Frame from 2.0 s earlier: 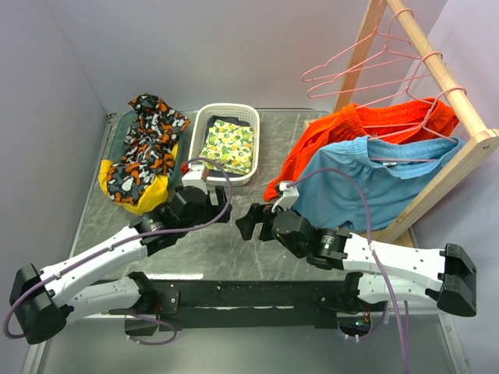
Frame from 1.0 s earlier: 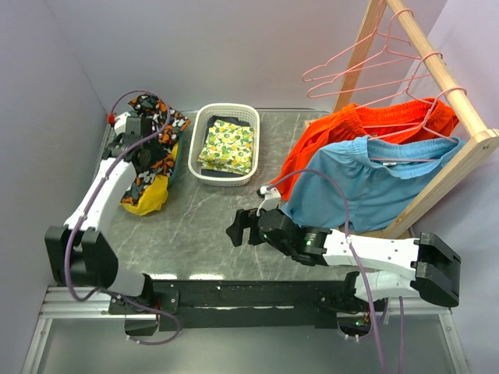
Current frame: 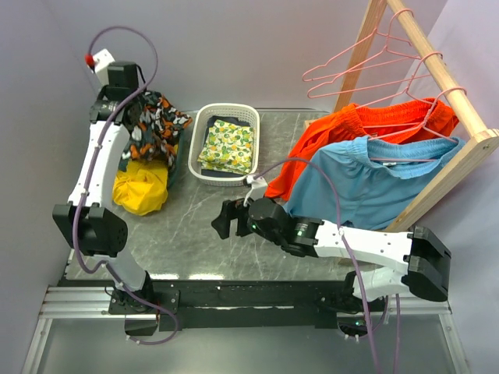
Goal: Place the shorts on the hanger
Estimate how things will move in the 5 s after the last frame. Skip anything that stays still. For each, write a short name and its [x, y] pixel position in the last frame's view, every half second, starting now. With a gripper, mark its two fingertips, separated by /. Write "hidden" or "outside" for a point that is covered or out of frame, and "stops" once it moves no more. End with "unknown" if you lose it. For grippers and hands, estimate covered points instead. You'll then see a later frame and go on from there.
orange and black camouflage shorts: [150, 129] [137, 90] [137, 110] [152, 131] [192, 164] [239, 214] [241, 217] [243, 217] [244, 216] [247, 213] [251, 210]
robot's left gripper: [133, 103]/[133, 103] [110, 32]/[110, 32] [116, 26]/[116, 26] [128, 56]/[129, 56] [143, 103]/[143, 103] [175, 174]/[187, 170] [168, 203]/[181, 197] [183, 219]/[197, 215] [188, 214]/[201, 207] [184, 213]/[195, 204] [187, 205]/[197, 196]
robot's right gripper: [213, 222]/[237, 215] [202, 182]/[228, 175] [166, 133]/[196, 128] [192, 152]/[192, 152] [237, 121]/[237, 121] [237, 151]/[237, 151] [239, 149]/[239, 149] [236, 151]/[236, 151] [235, 152]/[235, 152] [240, 154]/[240, 154] [250, 158]/[250, 158]

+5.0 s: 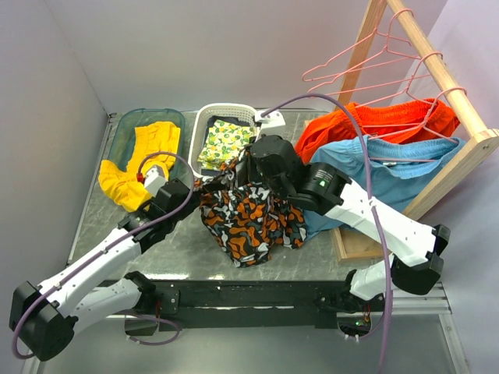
orange and black camouflage shorts: [251, 210] [253, 208] [252, 207] [235, 197] [213, 193] [222, 217] stops
robot's left gripper: [187, 203]/[197, 195] [198, 189]/[207, 183] [205, 183]/[208, 181] [170, 138]/[171, 137] [181, 154]/[182, 154] [191, 187]/[209, 184] [191, 174]/[215, 170] [195, 178]/[218, 177] [200, 182]/[223, 182] [198, 186]/[221, 186] [197, 186]/[220, 186]
robot's right gripper: [250, 158]/[250, 158] [253, 156]/[253, 156] [252, 154]/[252, 154] [261, 145]/[261, 145] [276, 154]/[276, 154] [256, 173]/[280, 171] [265, 69]/[295, 77] [320, 61]/[344, 78] [328, 62]/[346, 79] [334, 63]/[350, 79] [333, 67]/[346, 80]

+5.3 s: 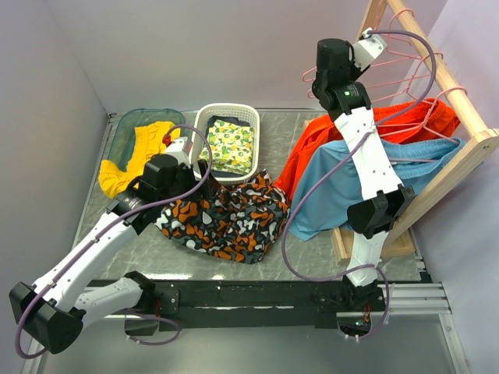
pink wire hanger: [376, 69] [373, 56] [371, 50] [364, 50] [350, 55] [281, 87] [248, 153] [264, 187] [281, 202] [285, 210] [287, 215]
robot's left gripper: [197, 186]/[220, 186] [197, 186]/[220, 186] [197, 186]/[220, 186] [197, 186]/[220, 186] [197, 187]/[220, 188] [188, 185]/[212, 185] [179, 194]/[200, 188] [206, 204]/[227, 200] [210, 197]/[219, 194] [213, 192]/[222, 189] [217, 195]/[225, 193]
robot's right gripper: [339, 65]/[348, 74] [345, 67]/[345, 68] [347, 69]/[347, 69] [341, 68]/[341, 68] [322, 77]/[323, 77] [269, 99]/[269, 100] [243, 162]/[243, 162] [278, 212]/[278, 212] [295, 224]/[295, 224] [299, 232]/[299, 232] [301, 234]/[301, 234]

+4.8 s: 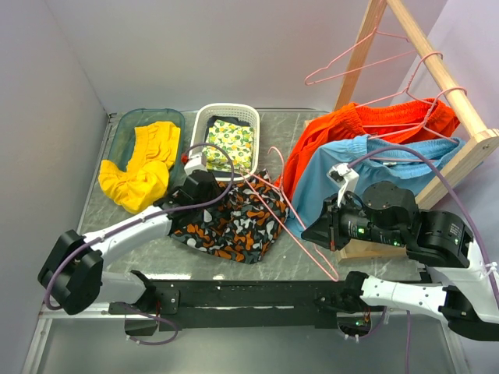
pink wire hanger: [286, 213] [284, 218] [269, 223] [253, 221] [237, 219] [227, 215] [223, 214] [220, 214] [215, 219] [213, 225] [212, 224]
robot's left gripper: [218, 194]/[223, 192] [217, 194]/[218, 194] [208, 180]/[208, 180] [203, 189]/[204, 189] [204, 191]/[205, 191] [196, 195]/[207, 198] [199, 193]/[213, 200] [209, 190]/[217, 193] [206, 191]/[207, 191] stops
robot's right gripper: [300, 234]/[300, 233] [302, 239]/[302, 239] [288, 244]/[288, 243] [271, 240]/[271, 239] [249, 238]/[249, 238] [240, 232]/[240, 232] [237, 232]/[237, 232] [236, 232]/[236, 232] [231, 222]/[244, 211] [215, 187]/[233, 182] [208, 196]/[221, 193]

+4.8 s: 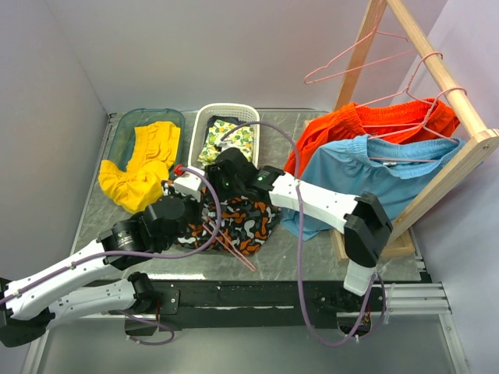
orange and black camouflage shorts: [221, 216] [220, 215] [217, 212] [211, 208] [210, 207] [209, 207] [208, 207] [210, 207] [211, 206] [219, 197] [226, 207]
pink wire hanger: [213, 225] [211, 222] [214, 211] [214, 197] [214, 193] [212, 184] [212, 186] [213, 186] [216, 177] [218, 164] [220, 171]
robot's left gripper: [205, 194]/[206, 195] [202, 193]/[203, 193] [194, 177]/[195, 177] [186, 164]/[187, 164] [184, 159]/[185, 158] [177, 155]/[178, 155] [174, 158]/[175, 158] [177, 161]/[178, 161] [190, 148]/[191, 148] [204, 127]/[205, 128] [223, 138]/[224, 139]
robot's right gripper: [207, 195]/[222, 192] [219, 194]/[219, 194] [242, 195]/[242, 195] [261, 198]/[261, 198] [264, 200]/[264, 200] [266, 201]/[266, 201] [269, 191]/[269, 191] [264, 181]/[264, 181] [248, 178]/[251, 178] [262, 180]/[278, 168] [251, 226]/[260, 205]

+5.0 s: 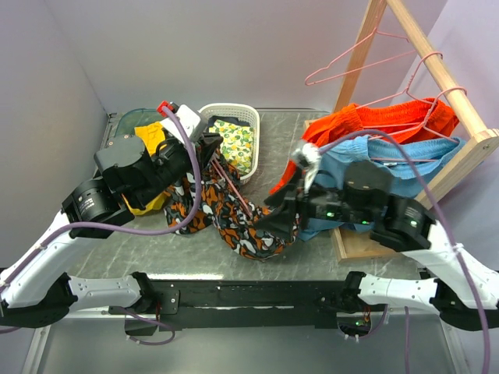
orange and black camouflage shorts: [226, 207] [227, 207] [229, 202] [232, 212] [229, 207] [236, 175] [252, 141] [252, 138] [235, 147] [236, 155] [260, 144]
pink wire hanger: [220, 171] [225, 173] [228, 166] [228, 160] [229, 153] [254, 99] [282, 59] [273, 60] [249, 75] [256, 80] [288, 70]
robot's left gripper: [223, 138]/[223, 139] [228, 140]/[228, 141] [237, 144]/[237, 144] [229, 128]/[250, 147] [207, 123]/[234, 154] [147, 112]/[180, 127] [148, 110]/[182, 118] [151, 110]/[187, 116] [139, 115]/[175, 118] stops
robot's right gripper: [253, 223]/[262, 202] [241, 235]/[248, 216] [228, 228]/[229, 227] [225, 224]/[225, 223] [221, 214]/[222, 214] [218, 153]/[219, 153] [228, 94]/[230, 95] [224, 82]/[226, 82] [192, 118]/[194, 118] [206, 116]/[207, 117] [242, 96]/[244, 97]

